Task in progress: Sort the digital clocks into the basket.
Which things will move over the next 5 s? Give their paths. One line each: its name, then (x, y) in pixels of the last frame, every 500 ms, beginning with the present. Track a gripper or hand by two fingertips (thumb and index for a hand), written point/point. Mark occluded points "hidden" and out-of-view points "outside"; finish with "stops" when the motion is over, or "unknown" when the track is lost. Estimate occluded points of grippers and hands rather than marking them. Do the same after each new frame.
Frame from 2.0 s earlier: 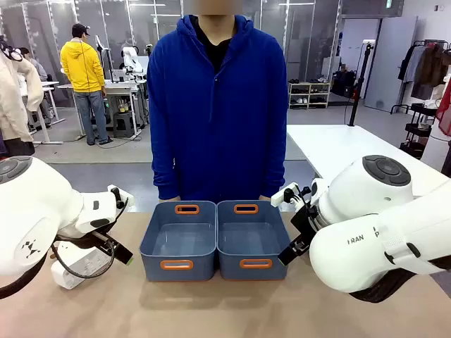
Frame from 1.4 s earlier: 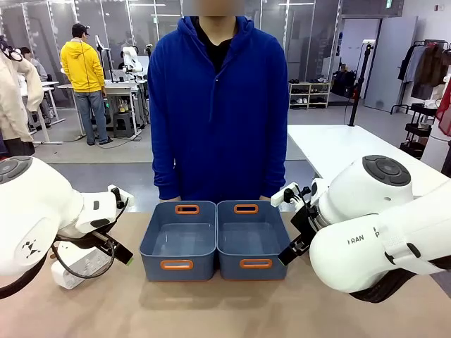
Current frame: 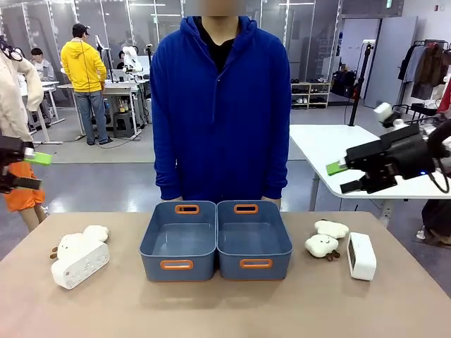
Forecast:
white cloud plush toy: (96, 234) (96, 234) (96, 234) (96, 234) (96, 234) (96, 235) (97, 235) (115, 231) (185, 224) (188, 240) (188, 240)
hand on the left: (180, 213)/(175, 220) (180, 213)/(175, 220) (181, 213)/(176, 220) (182, 212)/(177, 220) (168, 201)/(162, 210) (121, 206)/(112, 214) (115, 227)/(101, 229) (126, 223)/(111, 226) (193, 210)/(182, 219) (199, 216)/(193, 224) (203, 199)/(199, 205)
hand on the right: (264, 211)/(268, 219) (264, 211)/(268, 219) (264, 211)/(269, 219) (264, 211)/(269, 219) (265, 211)/(270, 218) (266, 209)/(271, 217) (269, 207)/(274, 215) (274, 206)/(280, 211) (276, 205)/(280, 211) (270, 201)/(275, 208) (271, 201)/(276, 208)
robot's left gripper: (47, 164)/(38, 185) outside outside stops
robot's right gripper: (344, 189)/(332, 170) (430, 185)/(417, 161) outside/(449, 153) outside/(449, 153) outside/(449, 153) outside/(449, 153) outside/(449, 153) outside/(449, 153) outside/(449, 153) outside/(441, 157) (377, 207)/(350, 200)

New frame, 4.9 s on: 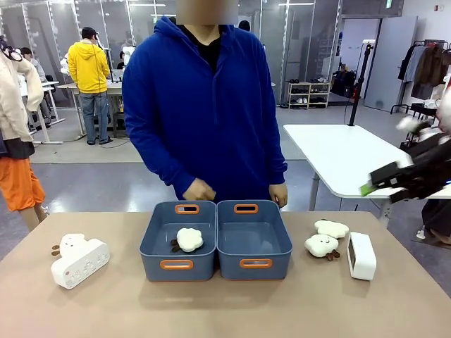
white digital clock: (362, 256) (362, 256) (362, 256) (362, 255) (359, 227) (316, 210) (274, 219) (263, 229) (264, 235) (264, 241) (264, 242)
hand on the left: (214, 194)/(211, 199) (159, 220)/(154, 227) (185, 211)/(180, 219) (198, 208)/(192, 216) (199, 206)/(193, 214) (194, 207)/(189, 215) (192, 209)/(186, 217) (190, 210)/(184, 218) (189, 210)/(183, 218) (187, 210)/(181, 218) (183, 211)/(177, 218)
hand on the right: (272, 200)/(277, 207) (268, 206)/(273, 213) (274, 215)/(279, 223) (281, 217)/(286, 225) (280, 218)/(285, 226) (277, 217)/(282, 225) (291, 200)/(295, 208) outside outside outside outside
robot's right gripper: (392, 200)/(365, 191) (377, 228)/(347, 225) (379, 251)/(349, 246) (370, 256)/(351, 252) (371, 233)/(354, 229) (319, 201)/(304, 198) (272, 219)/(258, 219) (274, 222)/(251, 221) (280, 218)/(255, 218) stops

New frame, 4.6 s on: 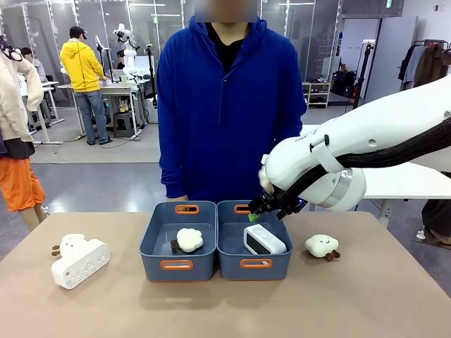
white cloud plush toy: hidden hidden hidden (174, 237) (164, 249) stops
white cloud plush toy: (72, 246) (72, 246) (72, 246) (72, 246) (72, 246) (72, 246) (72, 246) (72, 246) (72, 246) (72, 246) (106, 230)
hand on the left: (187, 211)/(181, 218) (182, 211)/(176, 218) (177, 211)/(172, 218) (173, 211)/(168, 218) outside outside (187, 208)/(181, 216) (187, 202)/(182, 208) (153, 211)/(141, 219) (98, 232)/(73, 243) (119, 220)/(96, 237)
hand on the right: outside outside outside (188, 187)/(194, 196) (254, 180)/(256, 186) (258, 184)/(260, 190) (272, 201)/(276, 206) outside outside (256, 204)/(261, 211) (257, 203)/(262, 210)
robot's left gripper: outside outside outside outside outside outside outside (35, 221)/(6, 203) (56, 240)/(31, 223) (50, 221)/(24, 209) outside
robot's right gripper: (277, 219)/(252, 218) (277, 219)/(252, 218) (277, 219)/(252, 218) (297, 188)/(279, 177) (375, 192)/(358, 177) (411, 172)/(387, 166) stops

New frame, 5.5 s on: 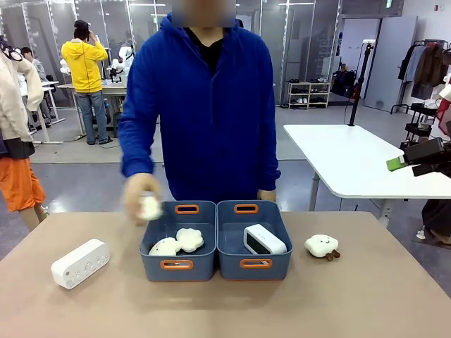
white digital clock: (80, 263) (80, 263) (80, 263) (80, 263) (94, 222) (108, 180) (165, 195) (223, 210) (238, 229) (244, 239) (245, 240)
white cloud plush toy: (149, 208) (192, 237) (190, 228) stops
white cloud plush toy: (322, 246) (322, 246) (322, 246) (322, 246) (322, 246) (322, 246) (322, 246) (322, 246) (322, 246) (320, 244) (320, 227)
hand on the left: (159, 200)/(141, 223) (204, 244)/(185, 249) (224, 184)/(220, 192) (175, 215)/(171, 223) (177, 215)/(172, 223) (179, 215)/(174, 223) (188, 212)/(183, 220) (198, 210)/(193, 217) (204, 205)/(199, 213) (208, 201)/(202, 210) (211, 203)/(205, 211)
hand on the right: (259, 201)/(264, 209) (274, 204)/(280, 211) (285, 210)/(291, 213) (268, 201)/(273, 209) (268, 204)/(273, 212) (268, 207)/(273, 215) (283, 203)/(285, 210) (297, 199)/(297, 206) (309, 225)/(328, 233) (311, 233)/(322, 246) (314, 218)/(323, 234)
robot's left gripper: outside (56, 239)/(32, 227) (74, 256)/(51, 243) (89, 263)/(75, 255) (92, 266)/(90, 265) (122, 189)/(108, 186) (213, 187)/(197, 186) (243, 206)/(226, 208) (253, 211)/(228, 215) (251, 204)/(221, 209) (193, 146)/(168, 161)

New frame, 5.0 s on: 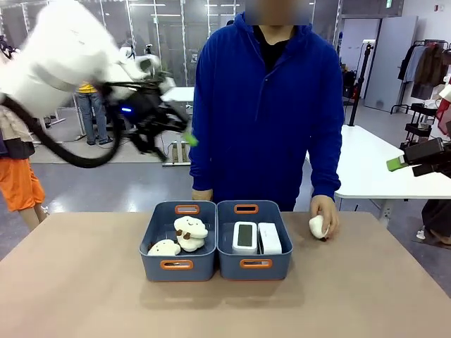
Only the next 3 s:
white cloud plush toy: (320, 227) (283, 187) (211, 199) (181, 236) (183, 249) (185, 260) (185, 260)
hand on the left: (211, 203)/(205, 211) (202, 205)/(197, 213) (190, 201)/(185, 208) (183, 199)/(178, 205) outside outside (177, 212)/(172, 220)
hand on the right: (314, 218)/(323, 234) (279, 176)/(284, 197) (208, 188)/(211, 205) (171, 225)/(180, 234) outside outside (269, 207)/(274, 214)
robot's left gripper: (193, 146)/(168, 161) (55, 169)/(46, 175) outside outside stops

